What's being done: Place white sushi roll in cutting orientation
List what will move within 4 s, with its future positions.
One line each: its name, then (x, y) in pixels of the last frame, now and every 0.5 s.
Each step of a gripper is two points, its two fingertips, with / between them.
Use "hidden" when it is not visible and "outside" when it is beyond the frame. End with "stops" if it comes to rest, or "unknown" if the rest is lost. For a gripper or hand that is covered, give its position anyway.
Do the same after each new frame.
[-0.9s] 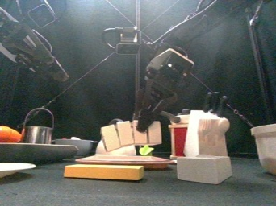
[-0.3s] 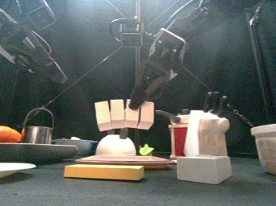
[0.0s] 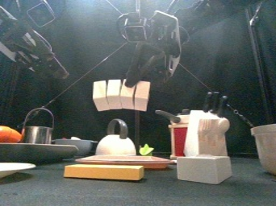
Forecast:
white sushi roll: (122, 95) (121, 88) (122, 80) (133, 93) (140, 106) (139, 124) (137, 131) (136, 137) (136, 138)
robot's left gripper: (72, 72)/(55, 54) (70, 74)/(53, 56) (69, 74)/(52, 56) (69, 75)/(52, 57) (68, 75)/(52, 56) (68, 76)/(52, 58) stops
robot's right gripper: (129, 78)/(133, 93) (126, 69)/(135, 88) (125, 62)/(136, 83) (135, 79)/(148, 96) (133, 87)/(149, 100) (135, 111)/(157, 120) (130, 119)/(152, 128) (127, 119)/(151, 129) (127, 121)/(150, 130)

